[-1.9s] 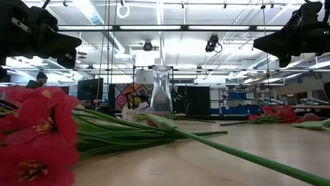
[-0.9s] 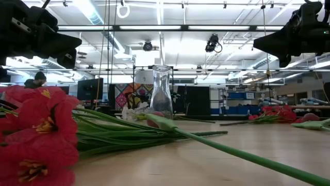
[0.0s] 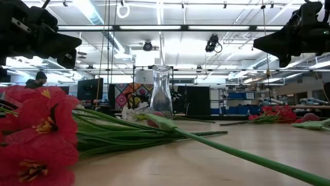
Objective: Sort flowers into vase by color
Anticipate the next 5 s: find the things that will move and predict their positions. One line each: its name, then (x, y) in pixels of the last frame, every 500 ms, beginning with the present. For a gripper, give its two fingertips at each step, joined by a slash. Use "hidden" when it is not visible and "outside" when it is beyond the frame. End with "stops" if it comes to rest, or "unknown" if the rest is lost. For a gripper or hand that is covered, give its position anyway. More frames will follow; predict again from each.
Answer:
white tulip: hidden hidden hidden hidden hidden hidden hidden hidden (58, 105) (103, 42) (126, 22)
robot's left gripper: (79, 43)/(79, 43) (88, 46)/(88, 45) (93, 53)/(93, 52) (93, 67)/(93, 67) (70, 77)/(70, 77) (32, 102)/(32, 102) (13, 111)/(28, 111) (10, 129)/(24, 129) (59, 103)/(60, 103) (115, 35)/(115, 35) (134, 4)/(134, 4)
robot's right gripper: (253, 43)/(252, 47) (253, 43)/(252, 47) (254, 32)/(254, 36) (253, 40)/(253, 45) (246, 53)/(246, 58) (243, 61)/(245, 72) (241, 68)/(246, 84) (241, 69)/(247, 85) (239, 54)/(240, 66) (236, 38)/(236, 49) (226, 1)/(226, 8)

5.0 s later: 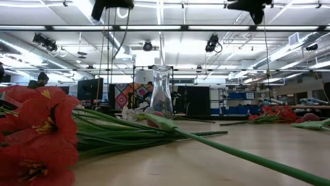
white tulip: (126, 22) hidden (171, 5) (172, 7) (172, 5) (172, 4) (172, 3) (169, 8) (165, 17) (160, 26) (161, 37)
robot's left gripper: (134, 4)/(134, 4) outside outside outside outside outside outside outside outside (164, 11)/(164, 11) (167, 32)/(167, 30)
robot's right gripper: (226, 1)/(226, 8) outside outside/(165, 1) (167, 4)/(168, 5) outside outside (166, 0)/(166, 1) (174, 11)/(176, 17) (191, 6)/(195, 12) stops

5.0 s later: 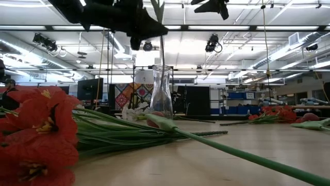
white tulip: (161, 37) (156, 56) (160, 60) (165, 63) stops
robot's left gripper: (167, 32)/(167, 30) (158, 42)/(163, 31) (156, 16)/(162, 0) (144, 25)/(153, 12) (130, 56)/(142, 47) (117, 73)/(130, 67) (112, 77)/(122, 72) (97, 84)/(111, 80) (78, 105)/(98, 102) (72, 104)/(97, 100) (55, 103)/(89, 96)
robot's right gripper: (192, 4)/(195, 12) (195, 13)/(200, 21) (206, 30)/(212, 36) (213, 34)/(219, 40) (233, 62)/(241, 66) (244, 79)/(255, 82) (237, 74)/(249, 79) (234, 74)/(245, 79) (234, 74)/(244, 79) (235, 73)/(244, 79) (238, 75)/(245, 80)

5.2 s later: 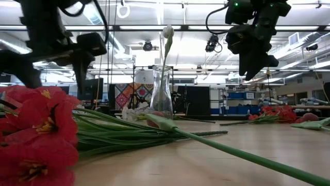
white tulip: hidden hidden hidden hidden hidden hidden hidden hidden hidden (317, 123) (213, 30)
robot's left gripper: (44, 102)/(81, 93) (44, 98)/(81, 83) (59, 94)/(81, 75) (108, 50)/(104, 7) outside outside outside (119, 17)/outside (117, 20)/outside (115, 22)/outside outside
robot's right gripper: (241, 75)/(247, 80) (249, 70)/(255, 77) (284, 55)/(296, 64) outside outside outside outside outside outside outside outside

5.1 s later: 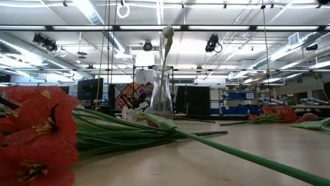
white tulip: (187, 7) (160, 9) (134, 11) (107, 12) (110, 11) (126, 10) (131, 12) (135, 11) (144, 9) (153, 17) (158, 33)
robot's left gripper: outside outside outside outside outside (134, 1)/(134, 0) (137, 9)/(137, 9) (138, 5)/(138, 5) outside (157, 5)/(157, 5) (161, 26)/(162, 21)
robot's right gripper: outside outside outside outside outside outside outside outside/(259, 5) outside outside/(256, 0) outside/(255, 3)

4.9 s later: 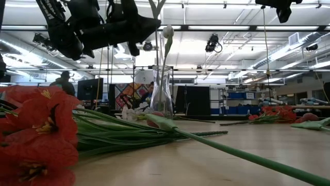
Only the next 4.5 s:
white tulip: (157, 30) (161, 44) (164, 59) stops
red flower bunch: (267, 116) (267, 116) (267, 116) (267, 116) (267, 116) (263, 113) (257, 109) (251, 104) (232, 49) (216, 5)
robot's left gripper: (160, 24)/(161, 20) (159, 33)/(160, 23) (138, 40)/(140, 31) (124, 55)/(127, 45) (122, 59)/(126, 50) (119, 64)/(123, 57) (110, 73)/(113, 68) (112, 70)/(113, 65) (127, 6)/outside outside
robot's right gripper: outside/(255, 3) outside/(254, 6) (247, 6)/(248, 16) (247, 61)/(255, 66) (250, 91)/(264, 95) (254, 118)/(272, 119) (260, 125)/(269, 126) (248, 108)/(250, 108) (217, 53)/(219, 54) outside

